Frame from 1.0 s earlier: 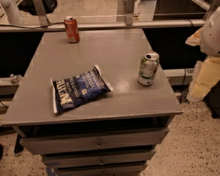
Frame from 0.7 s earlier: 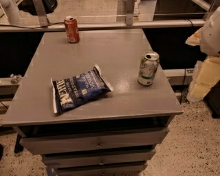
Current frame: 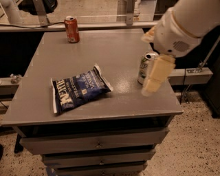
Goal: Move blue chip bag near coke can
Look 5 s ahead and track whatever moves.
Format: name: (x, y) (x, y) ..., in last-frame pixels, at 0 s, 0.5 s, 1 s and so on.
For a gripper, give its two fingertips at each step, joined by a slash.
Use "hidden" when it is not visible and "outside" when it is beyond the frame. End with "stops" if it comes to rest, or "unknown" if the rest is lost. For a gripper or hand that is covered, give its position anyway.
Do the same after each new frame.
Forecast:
blue chip bag: (80, 90) (80, 90) (80, 90) (80, 90) (80, 90) (81, 87) (85, 69) (91, 43) (93, 27) (96, 28) (105, 23)
robot gripper with yellow fingers: (146, 93)/(143, 39) (111, 92)/(108, 36) (83, 97)/(80, 44) (80, 106)/(77, 58) (78, 109)/(75, 69) (77, 96)/(75, 73) (81, 72)/(79, 56) (87, 42)/(85, 30) (87, 24)/(86, 14) (91, 25)/(90, 15) (100, 21)/(99, 13)

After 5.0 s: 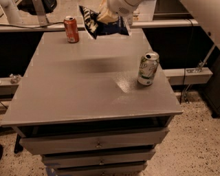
blue chip bag: (105, 23) (107, 23) (102, 25) (95, 29) (96, 33) (96, 34) (97, 35) (97, 35) (98, 35) stops
robot gripper with yellow fingers: (100, 21)/(99, 13) (104, 21)/(103, 13) (99, 24)/(98, 16) (93, 28)/(92, 20) (93, 31)/(92, 23) (93, 32)/(93, 24) (94, 33)/(93, 25) (94, 37)/(93, 23) (94, 46)/(94, 15) (97, 45)/(98, 7) (100, 41)/(103, 1)

